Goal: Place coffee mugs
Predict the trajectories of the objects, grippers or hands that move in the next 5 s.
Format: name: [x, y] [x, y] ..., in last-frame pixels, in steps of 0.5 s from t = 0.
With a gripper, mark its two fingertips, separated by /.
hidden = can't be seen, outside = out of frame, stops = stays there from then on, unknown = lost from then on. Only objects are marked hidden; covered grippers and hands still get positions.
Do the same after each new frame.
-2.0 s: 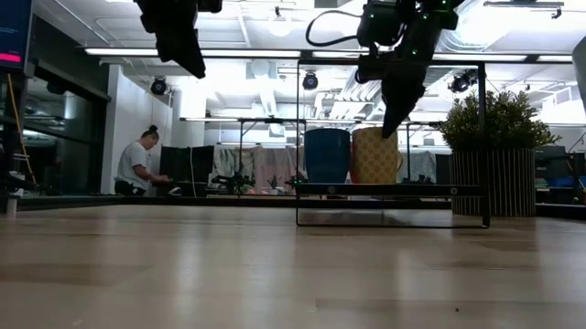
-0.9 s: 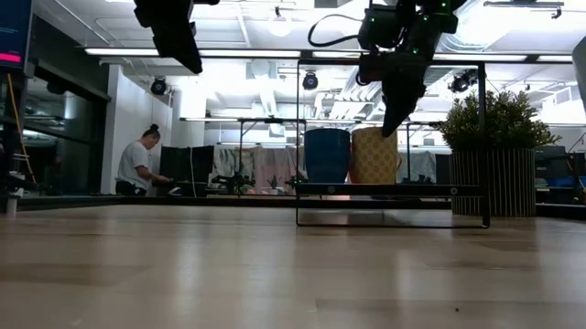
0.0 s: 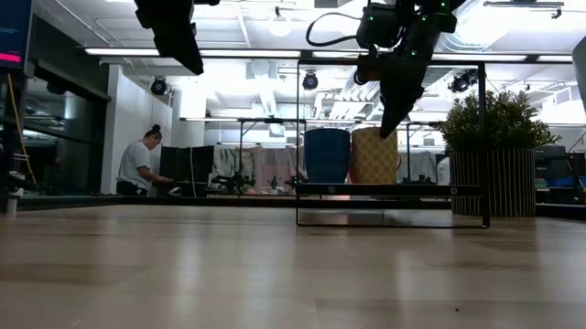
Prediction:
robot's left gripper: [201, 73]/[201, 69] [201, 73]/[201, 68] [201, 73]/[201, 68] [201, 73]/[201, 69] [201, 73]/[201, 68] [201, 73]/[202, 68] [203, 73]/[204, 68] [205, 72]/[206, 67] [212, 68]/[213, 63] stops
robot's right gripper: [382, 137]/[382, 138] [381, 144]/[381, 145] [380, 144]/[380, 145] [383, 135]/[383, 137] [487, 56]/[484, 61] outside outside outside outside outside outside

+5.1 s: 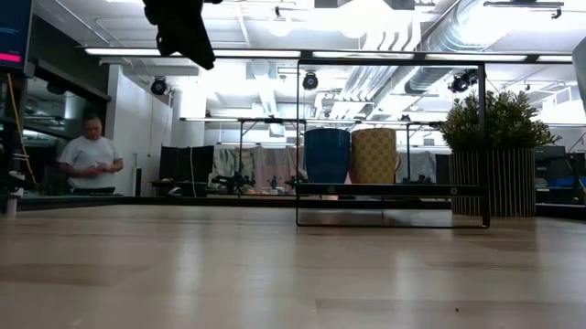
black metal rack: [392, 143] [392, 143] [392, 143] [391, 144] [385, 144] [374, 144] [363, 144] stops
blue mug: [327, 156] [327, 156] [327, 156] [327, 156] [323, 156] [315, 156] [308, 156] stops
yellow patterned mug: [375, 156] [375, 156] [375, 156] [374, 156] [371, 156] [363, 156] [356, 156] stops
red and white patterned mug: hidden hidden hidden hidden [497, 22] [463, 16] [428, 11] [393, 67] [379, 112] [377, 131] [376, 145]
robot's left gripper: [212, 68]/[213, 63] [212, 68]/[213, 63] [212, 68]/[213, 63] [212, 68]/[213, 63] [212, 68]/[212, 63] [212, 68]/[212, 63] [212, 68]/[212, 63] [205, 72]/[205, 67] [173, 85]/[172, 82] stops
robot's right gripper: outside outside outside outside [472, 36]/[472, 36] [478, 38]/[478, 38] [430, 13]/[430, 13] [384, 73]/[384, 73] [374, 118]/[374, 118] [373, 138]/[373, 138] [371, 147]/[371, 147]

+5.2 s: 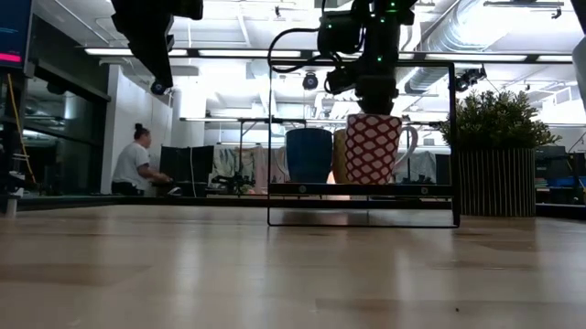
robot's right gripper: [371, 147]/[372, 147] [377, 146]/[377, 146] [389, 73]/[390, 78] outside outside outside/[574, 41] outside outside outside [554, 46]/[553, 46] outside

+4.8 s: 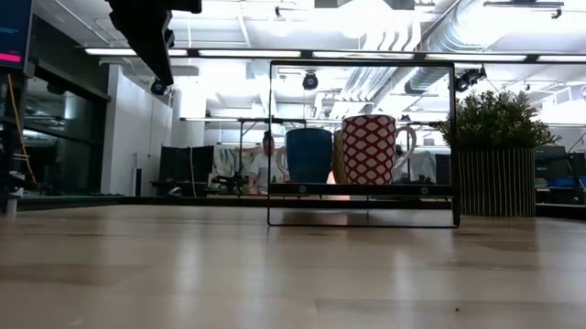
green mug: hidden hidden [304, 47] [298, 92] [310, 121] [310, 131] [314, 146] stops
robot's left gripper: [171, 85]/[169, 82] [113, 87]/[108, 84] [94, 75]/[89, 72] [98, 73]/[93, 70] [100, 73]/[95, 70] [100, 73]/[96, 70] [101, 73]/[96, 70] [101, 73]/[96, 70] [101, 73]/[96, 70] [106, 73]/[102, 71] [106, 73]/[102, 70]
robot's right gripper: outside outside [314, 56]/[314, 56] [305, 101]/[305, 101] [320, 123]/[320, 123] [316, 130]/[316, 130] [318, 146]/[318, 146] [317, 145]/[321, 145] [314, 110]/[319, 112] [304, 116]/[307, 118] [311, 131]/[314, 131]

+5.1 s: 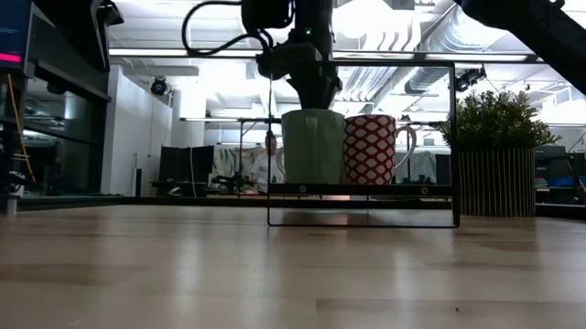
robot's left gripper: [107, 73]/[102, 70] [107, 73]/[102, 71] [107, 73]/[102, 71] [107, 73]/[102, 70] [107, 73]/[102, 70] [107, 72]/[103, 70] [97, 73]/[92, 70] outside outside outside outside
robot's right gripper: [313, 131]/[315, 132] [315, 135]/[317, 135] [312, 137]/[315, 137] [315, 137]/[317, 137] [319, 136]/[322, 136] [317, 96]/[320, 97] outside outside outside [576, 82]/[573, 90] [556, 136]/[545, 143]

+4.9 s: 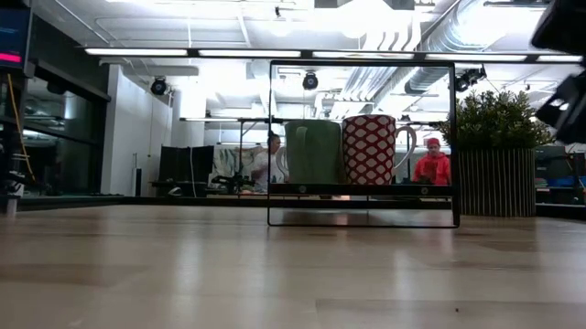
plain red mug: hidden hidden hidden hidden hidden hidden hidden [127, 69] [231, 78] [264, 86] [266, 87]
robot's left gripper: outside outside outside outside outside outside outside [135, 78]/[135, 78] [236, 86]/[236, 86] [254, 96]/[254, 96] [257, 113]/[257, 113]
robot's right gripper: [584, 125]/[571, 135] [514, 165]/[508, 168] [506, 169]/[501, 173] [500, 169]/[496, 173] [502, 171]/[498, 174] [503, 171]/[498, 174] [493, 169]/[490, 172] [506, 180]/[502, 182] outside/[584, 214] outside outside

